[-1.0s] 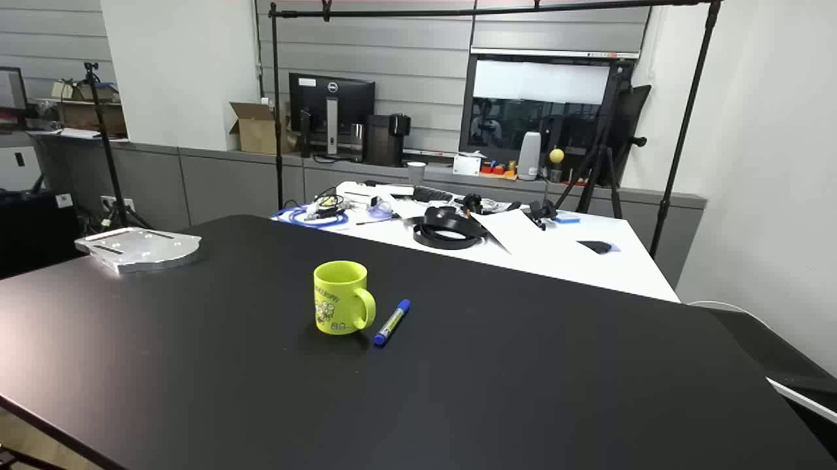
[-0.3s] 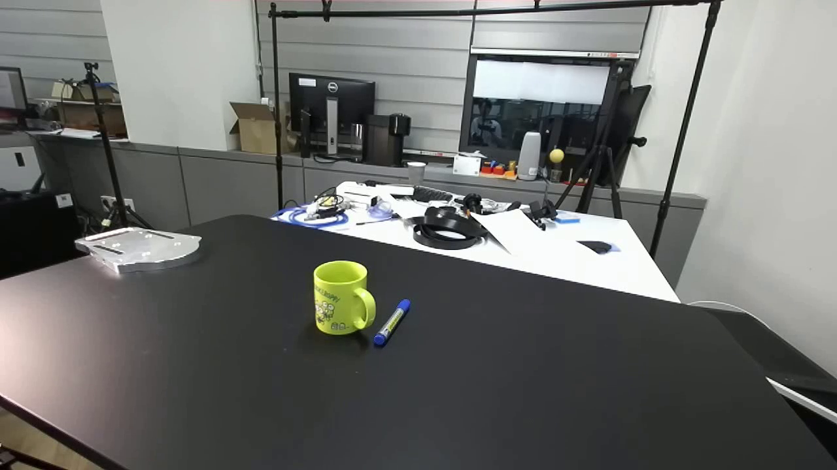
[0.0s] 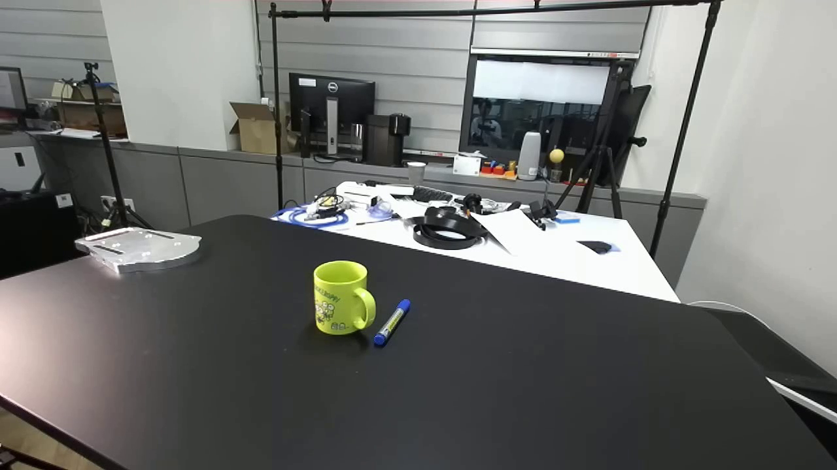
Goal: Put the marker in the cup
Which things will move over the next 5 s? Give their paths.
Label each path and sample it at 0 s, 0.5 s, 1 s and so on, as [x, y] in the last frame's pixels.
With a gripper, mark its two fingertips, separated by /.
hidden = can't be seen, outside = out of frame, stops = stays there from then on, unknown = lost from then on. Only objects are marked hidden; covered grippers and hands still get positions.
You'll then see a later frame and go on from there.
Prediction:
gripper: outside outside/[370, 34] [478, 114]/[392, 132] [479, 122]/[398, 137] [477, 200]/[421, 193] [447, 251]/[404, 238] [434, 260]/[391, 247] [424, 292]/[382, 277] [422, 304]/[380, 288] [426, 310]/[384, 295] [435, 320]/[392, 308]

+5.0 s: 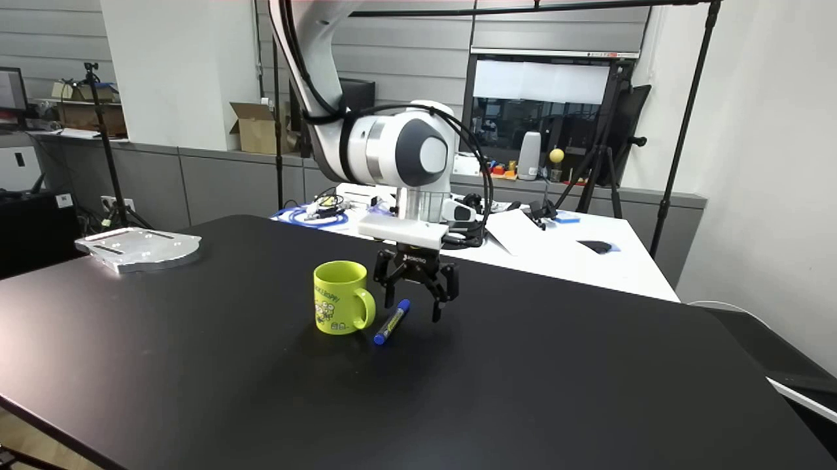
blue marker: [392, 322] [396, 322] [398, 323] [400, 305] [402, 257] [386, 250] [370, 242] [372, 240] [369, 239] [363, 239] [349, 253]
gripper: [435, 320]/[392, 308] [427, 321]/[396, 313] [413, 319]/[404, 317] [417, 303]/[407, 300] [414, 250]/[404, 250] [387, 232]/[376, 232] [377, 232]/[368, 232] [386, 229]/[377, 230] [380, 226]/[372, 227] [375, 224]/[367, 225] [363, 238]/[354, 238]

